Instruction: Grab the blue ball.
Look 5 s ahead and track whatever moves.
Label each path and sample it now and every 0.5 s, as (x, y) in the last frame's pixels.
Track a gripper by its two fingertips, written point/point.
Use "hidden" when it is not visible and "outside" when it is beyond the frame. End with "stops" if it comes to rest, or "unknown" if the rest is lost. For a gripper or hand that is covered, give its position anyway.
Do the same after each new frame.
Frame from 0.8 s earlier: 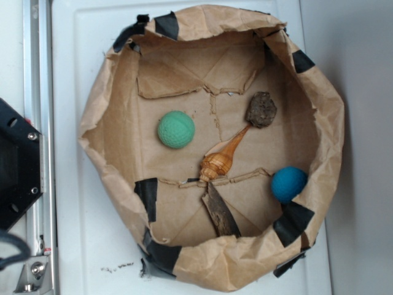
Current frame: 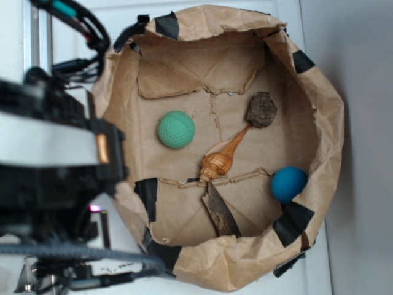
blue ball: (290, 184) (290, 184) (290, 184) (290, 184) (291, 186) (298, 188) (301, 186) (294, 175) (267, 160) (255, 152) (256, 150)
robot's right gripper: (90, 139)/(98, 226) (151, 152)/(139, 229) (193, 107)/(187, 181) (234, 110)/(228, 175) (260, 130)/(251, 188) (304, 133)/(294, 188) (309, 141)/(300, 180) (300, 137)/(294, 160) (249, 142)/(243, 158) (241, 131)/(231, 158) (254, 123)/(237, 175)

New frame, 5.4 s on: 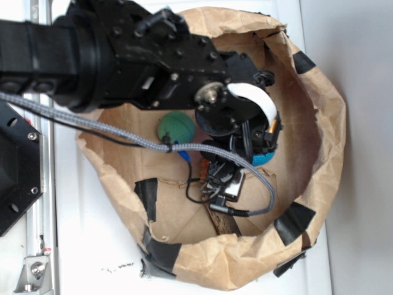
blue ball: (257, 148) hidden hidden hidden hidden (255, 146) (257, 146) (261, 148) stops
robot's right gripper: (265, 124)/(249, 179) (271, 126)/(257, 181) (278, 120)/(270, 175) (270, 122)/(270, 177) (264, 123)/(267, 178) (258, 116)/(273, 168) (255, 107)/(278, 154) (258, 104)/(281, 151) (273, 116)/(291, 163) (275, 126)/(286, 162) (272, 130)/(282, 161)

